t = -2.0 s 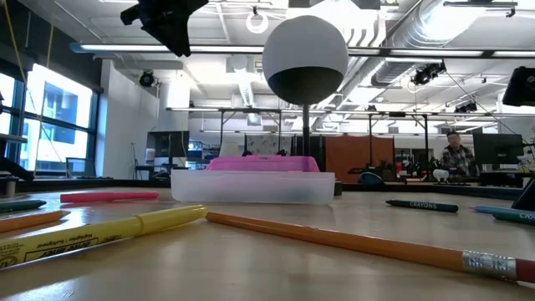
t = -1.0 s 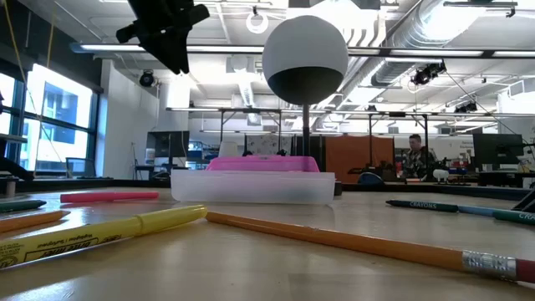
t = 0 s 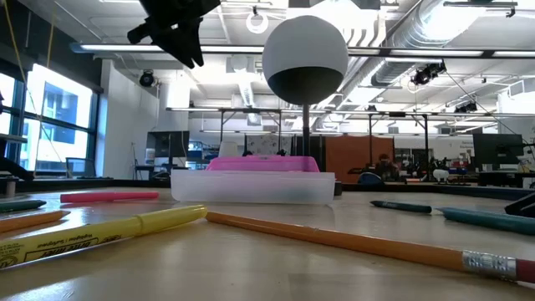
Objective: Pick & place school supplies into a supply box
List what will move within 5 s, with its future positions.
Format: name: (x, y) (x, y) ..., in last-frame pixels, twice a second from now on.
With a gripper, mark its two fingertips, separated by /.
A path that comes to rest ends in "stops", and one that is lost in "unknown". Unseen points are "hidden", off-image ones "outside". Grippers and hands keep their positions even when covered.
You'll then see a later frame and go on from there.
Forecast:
teal crayon: (491, 222) (477, 223) (471, 223) (478, 223) stops
robot's left gripper: (193, 68)/(202, 65) (193, 68)/(202, 65) (204, 62)/(213, 59) (203, 64)/(211, 61) (198, 68)/(206, 65) (190, 72)/(198, 69) (136, 50)/(144, 47) (149, 86)/(159, 80) (129, 146)/(139, 145) (130, 186)/(140, 183) (129, 201)/(139, 200)
robot's right gripper: (529, 247)/(520, 241) (493, 188)/(484, 185) (339, 106)/(339, 107) (225, 147)/(229, 146) (215, 161)/(220, 159) (268, 96)/(270, 98) (365, 73)/(365, 74) (376, 73)/(375, 79) (376, 54)/(374, 62) stops

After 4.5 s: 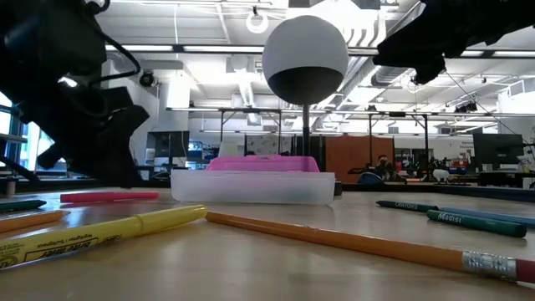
pink highlighter: (110, 197) (110, 197) (110, 197) (115, 179) (121, 161) (136, 131) (213, 136) (261, 162) (264, 176) (257, 186) (257, 186)
robot's left gripper: (130, 186)/(140, 183) (129, 201)/(139, 200) (131, 207)/(142, 207) (136, 207)/(147, 208) (143, 203)/(145, 203) (174, 129)/(177, 128) (255, 133)/(257, 131) (297, 171)/(301, 170) (298, 161)/(306, 159) (281, 105)/(286, 101) (238, 58)/(244, 58)
robot's right gripper: (376, 49)/(374, 58) (375, 51)/(374, 59) (375, 51)/(374, 59) (376, 52)/(374, 60) (376, 52)/(374, 60) (376, 53)/(374, 60) (375, 50)/(373, 57) (374, 48)/(372, 54) (374, 48)/(372, 55) (380, 67)/(378, 72) (395, 66)/(393, 72)

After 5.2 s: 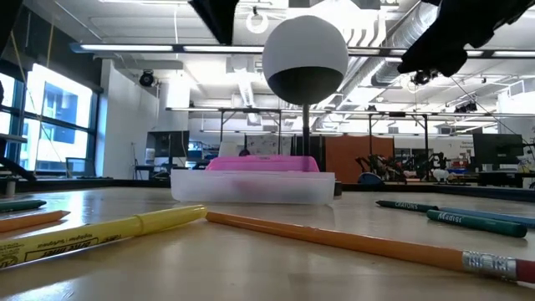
olive green crayon: hidden hidden hidden hidden hidden hidden hidden hidden (137, 140) (169, 156) (200, 171)
robot's left gripper: (220, 44)/(227, 46) (112, 74)/(123, 76) outside/(9, 102) outside outside outside outside (56, 180)/(58, 180) (160, 129)/(163, 128) (243, 133)/(246, 132) (239, 184)/(242, 185)

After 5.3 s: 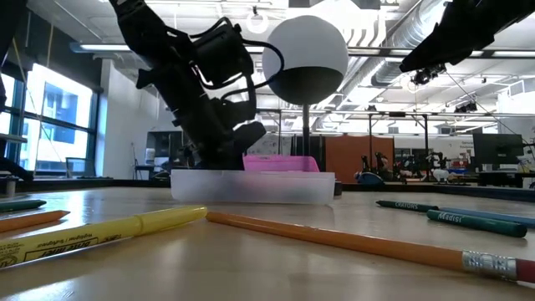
dark green crayon: (408, 207) (408, 207) (408, 207) (408, 207) (408, 207) (411, 206) (413, 205) (366, 185) (290, 151) (263, 168) hidden
robot's left gripper: (242, 187)/(246, 188) (244, 173)/(251, 173) (277, 121)/(284, 119) (275, 122)/(282, 121) (275, 122)/(282, 121) (275, 122)/(282, 121) (274, 123)/(281, 121) (254, 75)/(257, 74) (242, 51)/(244, 49) (238, 56)/(239, 55) (235, 59)/(237, 57)
robot's right gripper: (403, 64)/(402, 66) (402, 65)/(401, 69) (390, 138)/(394, 140) (381, 173)/(385, 175) (384, 176)/(388, 178) (389, 207)/(393, 207) (391, 206)/(392, 206) (382, 167)/(382, 167) (275, 109)/(275, 109) (239, 159)/(239, 159) (241, 163)/(242, 160)

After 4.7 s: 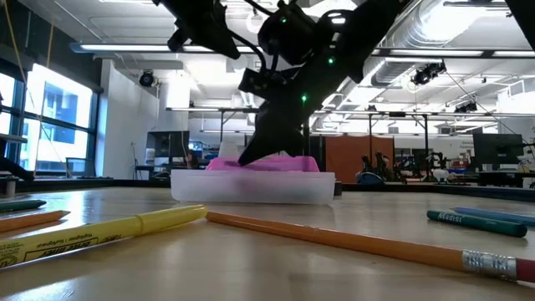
robot's left gripper: (237, 57)/(238, 56) (213, 77)/(215, 76) (121, 55)/(124, 51) (7, 100)/(10, 99) outside (18, 130)/(26, 129) outside/(18, 190) outside/(22, 204) (1, 223)/(28, 225) (14, 217)/(39, 219) (17, 223)/(43, 224)
robot's right gripper: (241, 161)/(241, 160) (247, 150)/(248, 147) (280, 115)/(280, 112) (288, 122)/(288, 119) (291, 124)/(291, 122) (291, 124)/(291, 122) (308, 157)/(308, 154) (284, 102)/(285, 101) (282, 98)/(283, 98) (274, 88)/(275, 88) (267, 77)/(268, 78)

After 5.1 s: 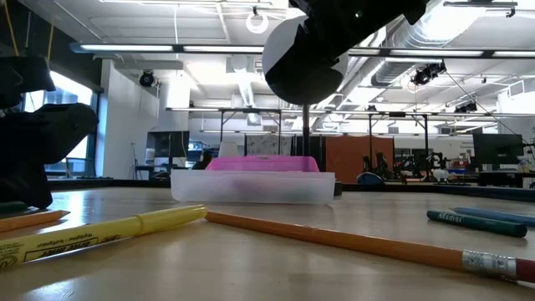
green crayon: (13, 207) (13, 206) (112, 132) (222, 154) (255, 205) (245, 214) stops
robot's left gripper: (17, 223)/(42, 224) (37, 215)/(40, 215) (166, 121)/(167, 121) (268, 112)/(269, 112) (257, 132)/(257, 132) (271, 52)/(273, 51) outside outside stops
robot's right gripper: (267, 77)/(267, 78) (266, 76)/(267, 77) (321, 53)/(311, 59) (394, 38)/(375, 44) (414, 106)/(398, 107) (361, 33)/(350, 45) (370, 112)/(358, 118) (486, 169)/(477, 171) (488, 185)/(485, 185) (461, 215)/(462, 212) (431, 207)/(432, 205)

